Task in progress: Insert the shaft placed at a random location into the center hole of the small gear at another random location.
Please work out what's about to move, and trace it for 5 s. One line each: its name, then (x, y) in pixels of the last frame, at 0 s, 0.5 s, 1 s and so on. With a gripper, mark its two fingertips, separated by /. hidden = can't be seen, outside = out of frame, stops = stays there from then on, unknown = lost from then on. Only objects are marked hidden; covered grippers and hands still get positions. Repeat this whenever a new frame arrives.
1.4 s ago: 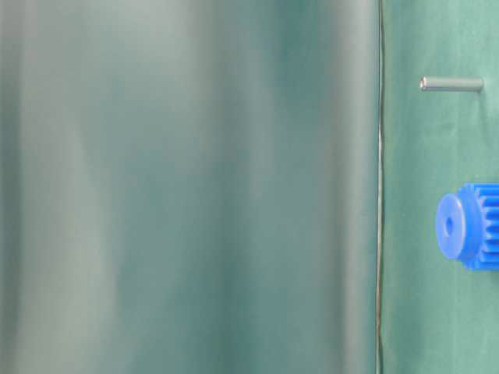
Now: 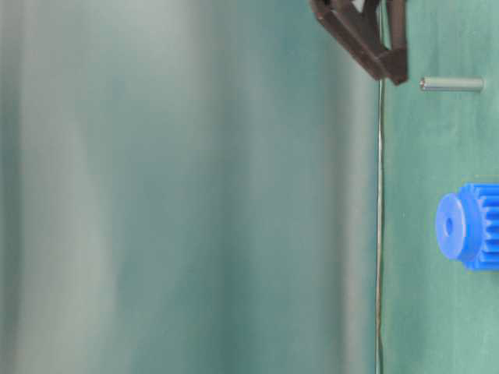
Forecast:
silver metal shaft: (451, 84) (452, 84) (445, 84) (410, 84) (388, 100) (396, 172) (405, 217) (414, 220) (416, 224) (405, 230) (415, 231)
black robot gripper: (401, 80)/(380, 76) (435, 93)/(413, 88) (420, 93)/(412, 91) (384, 93)/(377, 91) (361, 109)/(355, 108) (366, 183)/(360, 181) (373, 229)/(367, 226) (383, 234)/(377, 231) (385, 239)/(378, 236) (373, 243)/(367, 239) (385, 246)/(378, 242)

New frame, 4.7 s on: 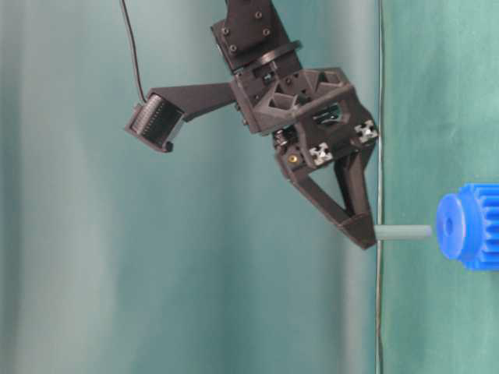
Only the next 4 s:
silver metal shaft: (401, 232) (419, 231) (413, 233) (409, 232) (429, 226) (459, 225) (470, 223) stops
black robot gripper: (369, 245)/(363, 241) (388, 246)/(382, 242) (381, 246)/(375, 242) (377, 245)/(371, 242) (399, 238)/(391, 235) (430, 237)/(422, 233) (442, 235)/(432, 231) (437, 241)/(411, 228) (404, 247)/(380, 232)

